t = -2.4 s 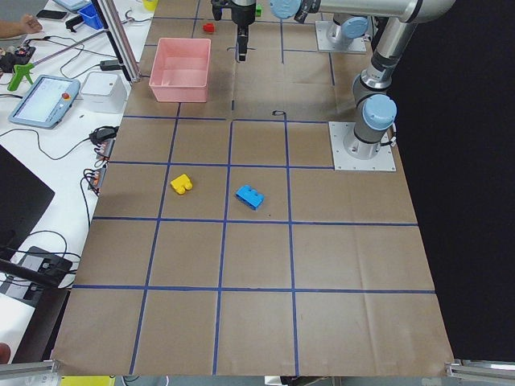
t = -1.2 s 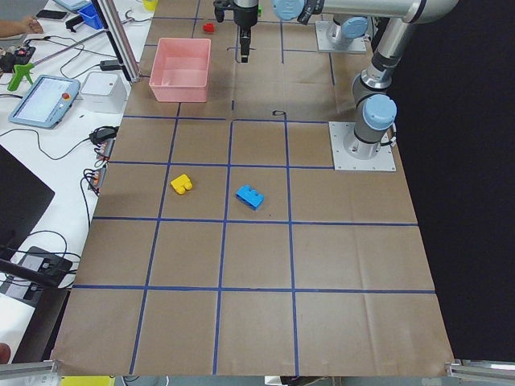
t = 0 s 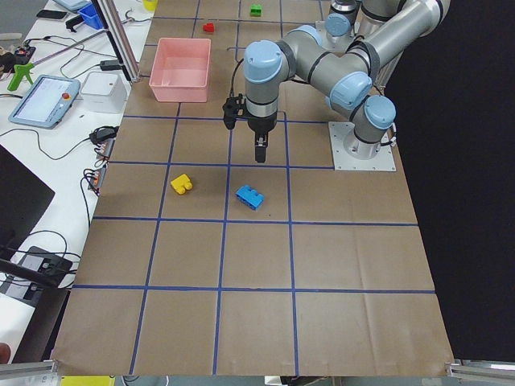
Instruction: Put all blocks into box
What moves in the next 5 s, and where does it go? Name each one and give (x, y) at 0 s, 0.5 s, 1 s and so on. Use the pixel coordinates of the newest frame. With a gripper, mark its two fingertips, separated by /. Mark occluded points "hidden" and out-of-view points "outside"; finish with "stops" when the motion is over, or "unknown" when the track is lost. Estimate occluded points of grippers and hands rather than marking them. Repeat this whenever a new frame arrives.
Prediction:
blue block: (249, 197) (249, 197) (249, 197) (249, 197) (249, 197) (249, 197) (249, 197) (248, 196) (245, 195) (232, 165) (215, 122)
robot's left gripper: (260, 160)/(262, 137) (257, 168)/(271, 147) (253, 179)/(272, 164) (249, 192)/(267, 178) (244, 198)/(260, 183) (239, 203)/(255, 189) (239, 202)/(255, 187) (241, 200)/(252, 191) (239, 200)/(249, 190) (226, 171)/(235, 159) (212, 118)/(217, 104)
robot's right gripper: outside outside outside outside (251, 4)/outside (253, 10)/(255, 1) (256, 14)/(257, 6) (256, 14)/(256, 7) (254, 11)/(254, 5) outside outside

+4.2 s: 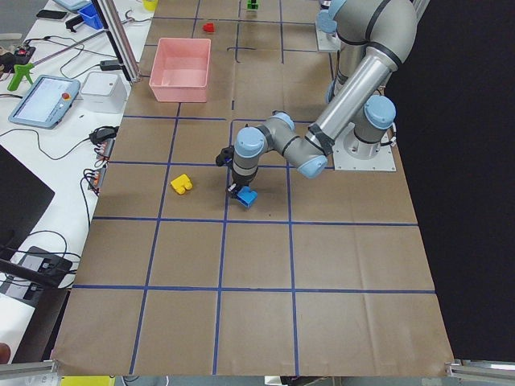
blue block: (244, 195) (227, 151) (210, 107) (194, 72) (183, 68) (179, 62) (183, 56) (188, 52) hidden hidden hidden
green block: (253, 3) hidden hidden hidden hidden (191, 53) (196, 62) (196, 62) (196, 62) (196, 62) hidden
robot's left gripper: (234, 195)/(244, 185) (222, 155)/(230, 142) (206, 104)/(210, 90) (186, 78)/(189, 65) (175, 74)/(176, 62) (174, 70)/(175, 58) (180, 61)/(179, 50) (185, 60)/(184, 50) (184, 69)/(183, 60) (177, 63)/(175, 49) (168, 68)/(167, 51)
robot's right gripper: (253, 8)/(253, 2) outside (223, 0)/outside (210, 21)/(212, 15) (191, 46)/(193, 42) (185, 51)/(188, 45) (183, 40)/(185, 34) (185, 21)/(186, 12) (198, 21)/(198, 10) (202, 26)/(203, 15) (207, 32)/(208, 22)

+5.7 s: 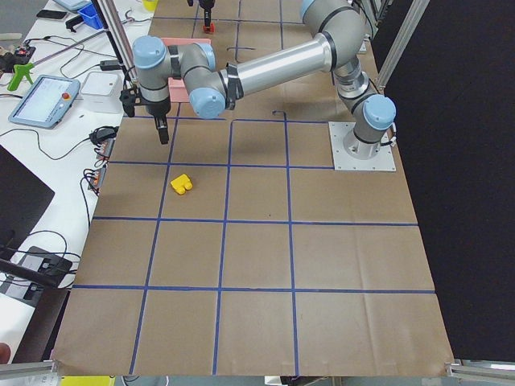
yellow block: (181, 184) (181, 184) (181, 184) (181, 185) (180, 185) (179, 184) (178, 184) (176, 169) (172, 132) (169, 96) (168, 70)
red block: (208, 27) (205, 20) (198, 18) (181, 32) (165, 45) hidden hidden hidden hidden hidden hidden
robot's left gripper: (165, 143)/(161, 123) (179, 183)/(166, 164) (191, 186)/(174, 171) (185, 185)/(169, 171) (186, 190)/(172, 176) (192, 191)/(178, 179) (190, 190)/(180, 181) (180, 183)/(171, 172) (168, 144)/(164, 132) (166, 96)/(167, 85) (170, 76)/(171, 65)
robot's right gripper: (209, 31)/(209, 22) (208, 28)/(208, 24) (200, 15)/(201, 11) (178, 23)/(179, 20) (163, 46)/(164, 44) (166, 62)/(166, 57) (178, 57)/(179, 51) (192, 28)/(193, 19) (215, 4)/outside (245, 3)/outside (257, 4)/outside

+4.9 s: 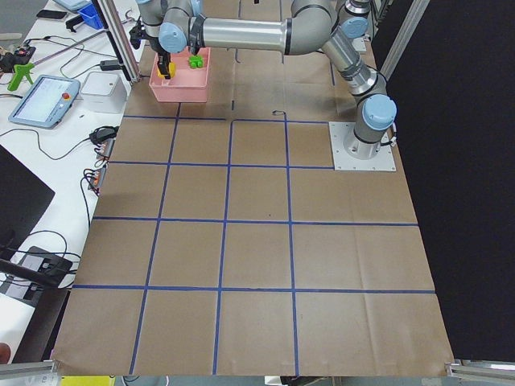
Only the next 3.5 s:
yellow block: (167, 70) (171, 68) (170, 72) (169, 76) (168, 81) stops
robot's left gripper: (169, 79)/(170, 68) (173, 76)/(175, 66) (169, 75)/(171, 62) (166, 63)/(168, 49) (201, 64)/(201, 49) (237, 65)/(236, 49) (242, 61)/(242, 45) (240, 60)/(240, 45)
robot's right gripper: (256, 4)/outside (257, 1)/outside outside outside outside stops

